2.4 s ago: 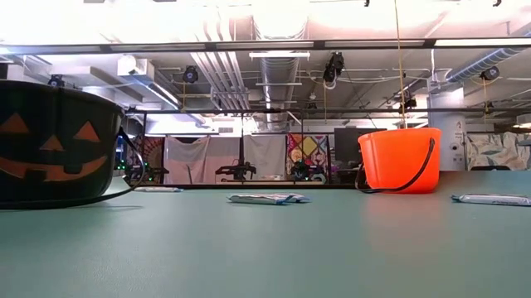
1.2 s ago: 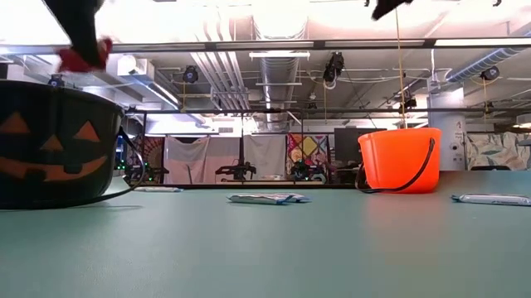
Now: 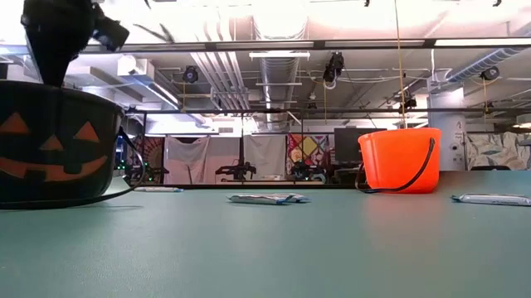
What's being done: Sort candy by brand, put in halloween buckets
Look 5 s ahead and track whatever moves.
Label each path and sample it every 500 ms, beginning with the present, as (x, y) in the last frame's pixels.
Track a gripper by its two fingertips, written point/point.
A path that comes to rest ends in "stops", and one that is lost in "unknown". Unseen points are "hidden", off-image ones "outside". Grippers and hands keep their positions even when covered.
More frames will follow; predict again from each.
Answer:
red candy packet: hidden hidden hidden (208, 201) (208, 201) (208, 202) (208, 199) (165, 122) hidden hidden hidden
robot's left gripper: (53, 95)/(55, 93) (158, 5)/outside (137, 2)/outside (191, 107)/(201, 88) (217, 137)/(210, 133) (220, 184)/(214, 190) (210, 209)/(206, 216) (184, 146)/(184, 145) (94, 46)/(96, 43) (65, 112)/(78, 111) (118, 41)/(127, 22)
robot's right gripper: outside outside (323, 185)/(345, 193) outside outside outside/(444, 9) outside/(443, 4) outside outside/(384, 11) outside/(382, 18) outside

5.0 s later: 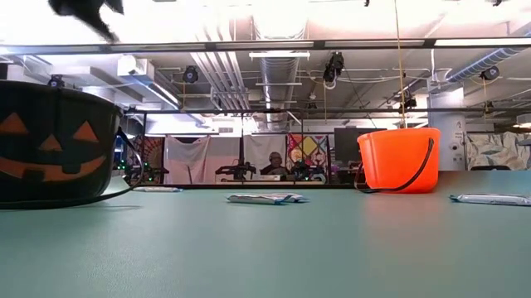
red candy packet: hidden hidden hidden hidden (249, 53) hidden (212, 1) (208, 3) (179, 14) (56, 52) hidden
robot's left gripper: (118, 41)/(127, 22) outside outside outside outside (136, 8)/outside outside outside outside (72, 43)/(72, 43) (54, 114)/(55, 114)
robot's right gripper: outside outside outside outside (370, 100)/(371, 102) (196, 23)/(197, 25) outside (195, 0)/(197, 4) outside outside (278, 35)/(300, 58)

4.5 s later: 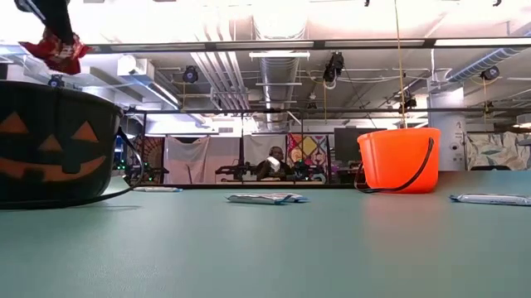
white and blue candy bar: (281, 198) (281, 198) (281, 198) (280, 198) (279, 198) (282, 197) (311, 159) (352, 103) hidden hidden hidden
white and blue candy bar: (257, 199) (257, 199) (254, 199) (249, 199) (245, 199) (246, 199) (250, 199) stops
robot's left gripper: (72, 43)/(72, 43) (54, 114)/(55, 114) (73, 44)/(61, 19) (71, 46)/(64, 25) (60, 53)/(54, 38) (84, 52)/(82, 43) (116, 43)/(123, 34) (195, 22)/(202, 16) (218, 22)/(219, 21) (190, 15)/(190, 15) (210, 20)/(210, 20)
robot's right gripper: outside (278, 35)/(300, 58) (270, 143)/(288, 149) (273, 188)/(284, 190) (257, 207)/(268, 206) (274, 243)/(279, 239) (278, 154)/(283, 154) (373, 120)/(379, 118) (389, 151)/(398, 150) (367, 109)/(380, 110) (304, 84)/(313, 93)

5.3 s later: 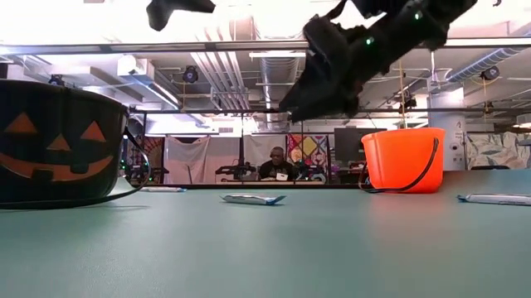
white and blue candy bar: (253, 199) (250, 199) (247, 199) (253, 173) (279, 114) (357, 98) hidden hidden hidden hidden hidden
robot's left gripper: (212, 8)/(212, 8) outside outside outside outside (179, 92)/(179, 92) (166, 147)/(166, 147) (161, 152)/(164, 152) (158, 168)/(161, 168) (147, 170)/(150, 170) (148, 172)/(154, 171)
robot's right gripper: (281, 109)/(290, 119) (246, 178)/(260, 181) (224, 207)/(245, 205) (234, 211)/(244, 209) (249, 103)/(255, 106) (355, 98)/(362, 99) (382, 143)/(391, 141) (372, 118)/(390, 116) (357, 82)/(376, 84) (351, 81)/(371, 82) (342, 77)/(362, 79)

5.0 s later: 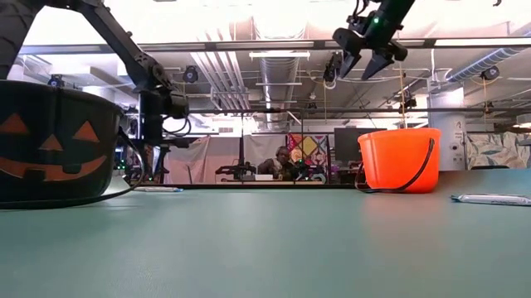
white and blue candy bar: (163, 190) (163, 190) (165, 190) (168, 190) (173, 190) (179, 190) (179, 190) (179, 190) (229, 192) (238, 193) (242, 193)
white and blue candy bar: (149, 189) (149, 189) (149, 189) (149, 189) (149, 189) (149, 189) (149, 189) (153, 190) (177, 191) (176, 191) (183, 191)
robot's left gripper: (148, 172)/(154, 171) (155, 181)/(163, 178) (156, 184)/(162, 181) (155, 185)/(160, 183) (164, 187)/(171, 186) (150, 166)/(159, 166) (146, 177)/(146, 177) (159, 186)/(159, 186) (224, 176)/(224, 176) (180, 172)/(180, 172) (168, 191)/(168, 191)
robot's right gripper: (342, 77)/(362, 79) (337, 74)/(356, 79) (336, 74)/(356, 80) (335, 73)/(355, 80) (336, 74)/(354, 79) (340, 77)/(359, 84) (339, 76)/(356, 83) (339, 76)/(353, 83) (342, 75)/(353, 84) (345, 59)/(357, 70) (347, 50)/(358, 64)

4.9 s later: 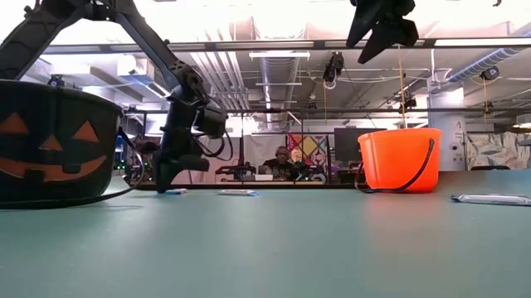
white and blue candy bar: (238, 193) (258, 193) (265, 193) (251, 192) (236, 192) (233, 192) (232, 193) (232, 193) (232, 194) (263, 180) (339, 145)
white and blue candy bar: (176, 191) (211, 191) (225, 191) (214, 191) (202, 191) stops
black jack-o'-lantern bucket: (55, 144) (71, 143) (76, 143) (63, 143) (51, 142) stops
robot's left gripper: (163, 190)/(163, 190) (216, 189)/(216, 189) (182, 183)/(182, 183) (153, 201)/(153, 201) (137, 197)/(137, 197) (144, 193)/(144, 193) (148, 193)/(148, 193) (146, 194)/(146, 194) (145, 190)/(145, 190) (136, 192)/(136, 192) (154, 173)/(154, 173)
robot's right gripper: (348, 48)/(359, 62) (323, 71)/(334, 82) (261, 116)/(273, 120) (250, 178)/(264, 178) (251, 192)/(262, 189) (242, 199)/(251, 199) (238, 192)/(260, 191) (225, 198)/(250, 196) (237, 212)/(246, 211) (243, 142)/(251, 142) (368, 97)/(375, 95)

